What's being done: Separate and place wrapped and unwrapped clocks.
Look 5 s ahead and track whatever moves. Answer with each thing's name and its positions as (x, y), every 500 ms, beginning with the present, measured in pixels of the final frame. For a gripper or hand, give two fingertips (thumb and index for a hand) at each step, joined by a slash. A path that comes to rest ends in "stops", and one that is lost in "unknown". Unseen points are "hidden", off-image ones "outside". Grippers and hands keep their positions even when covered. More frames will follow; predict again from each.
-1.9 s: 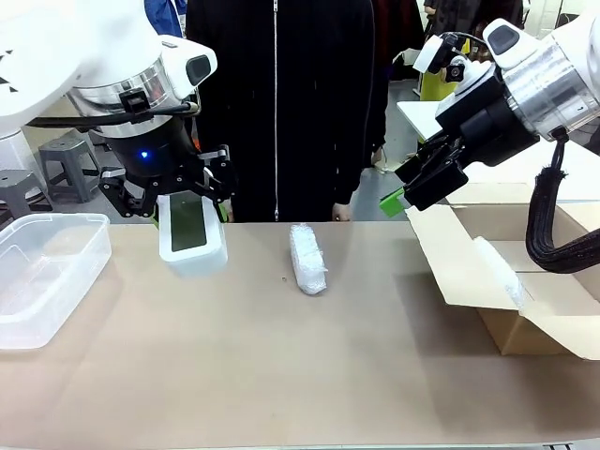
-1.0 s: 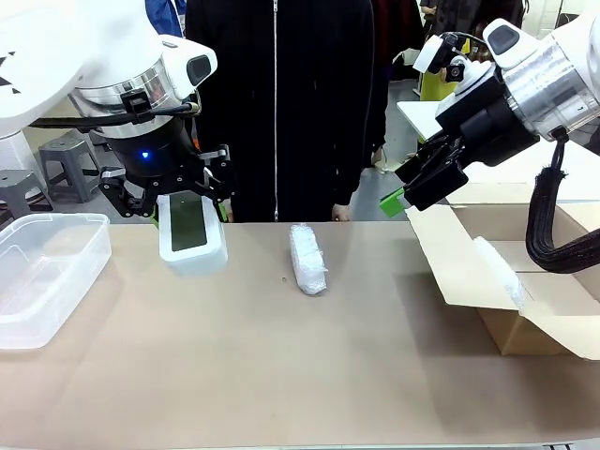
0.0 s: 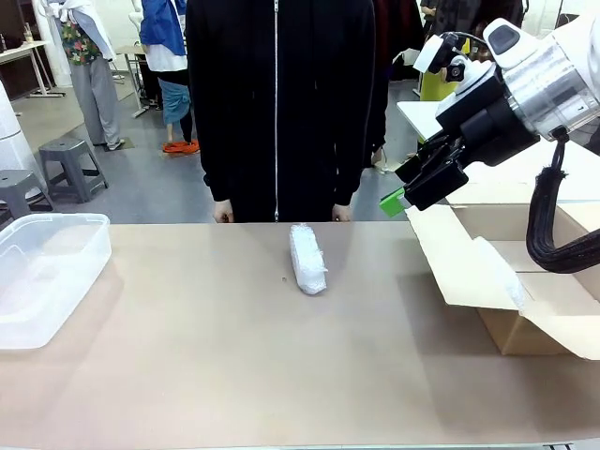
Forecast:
white digital clock: hidden hidden hidden hidden (8, 270) (14, 286) (18, 289) stops
robot's left gripper: outside outside outside (11, 260)/outside (31, 267)/outside (36, 268)/outside (34, 268)/outside (5, 251)/outside outside outside outside

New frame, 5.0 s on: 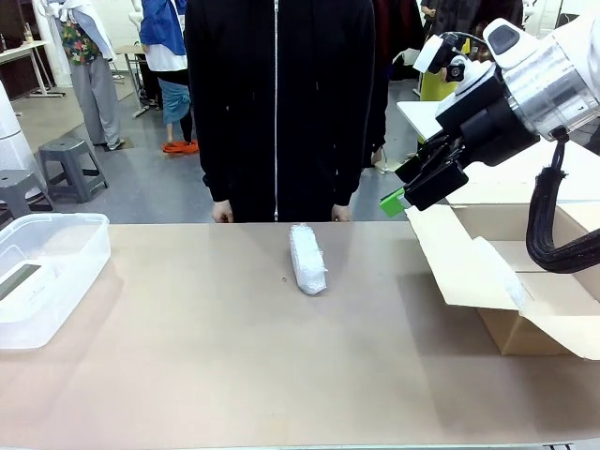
hand on the right: (333, 219)/(338, 223) (333, 219)/(338, 223) (333, 219)/(338, 223) (333, 219)/(338, 223) (333, 219)/(338, 223) (331, 213)/(338, 219) (324, 184)/(333, 198) (317, 155)/(328, 177) (314, 161)/(323, 184) (311, 167)/(317, 192) (306, 171)/(310, 197)
robot's left gripper: outside outside outside (50, 191)/(15, 191) (54, 213)/(49, 202) (71, 197)/(64, 176) stops

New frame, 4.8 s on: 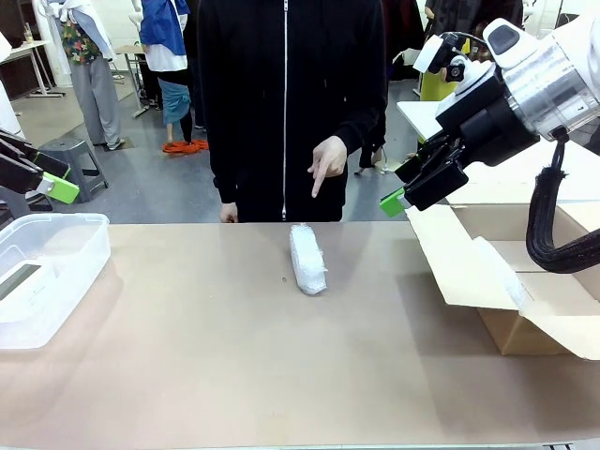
robot's right gripper: (399, 179)/(384, 210) (399, 179)/(384, 210) (390, 176)/(370, 202) (312, 195)/(264, 200) (325, 225)/(278, 229) (341, 224)/(300, 230) (340, 225)/(299, 230) (329, 230)/(290, 235) (327, 238)/(290, 245) (326, 246)/(289, 253) (321, 254)/(294, 259)

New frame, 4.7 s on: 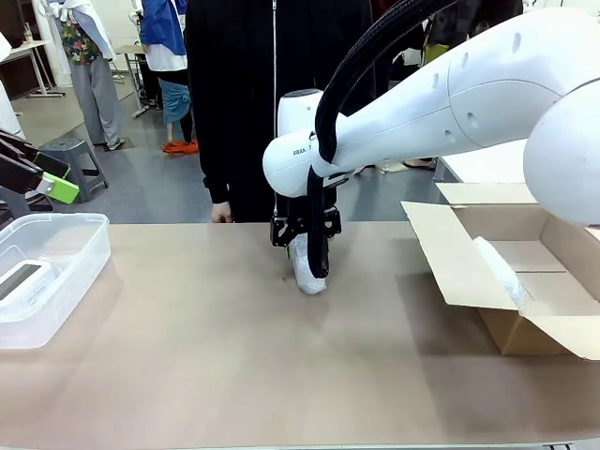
bubble-wrapped clock: (307, 259) (307, 259) (305, 240) (303, 222) (301, 200) (302, 187) (300, 186) (299, 186) (299, 186) (379, 143) (478, 171)
hand on the right: outside outside outside outside (335, 171)/(341, 182) (336, 216)/(341, 219) stops
robot's right gripper: (326, 250)/(289, 257) (317, 255)/(297, 259) (313, 255)/(300, 258) (314, 238)/(293, 241) (310, 192)/(284, 197) (311, 180)/(284, 185) (308, 179)/(281, 184) (308, 179)/(281, 184) (308, 179)/(281, 184) (385, 136)/(357, 138) (532, 149)/(500, 147)

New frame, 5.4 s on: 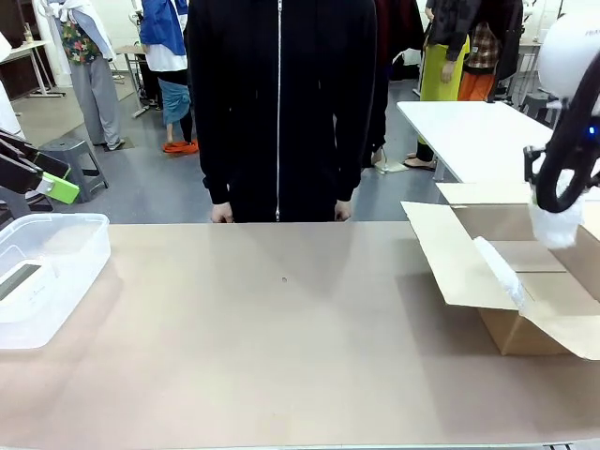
bubble-wrapped clock: (556, 210) (548, 241) (540, 273) (539, 275) stops
robot's right gripper: (569, 204)/(538, 201) (557, 245)/(529, 242) (561, 247)/(519, 243) (567, 239)/(517, 234) (585, 192)/(530, 185) outside/(549, 138) (598, 137)/(539, 133) outside/(544, 127) stops

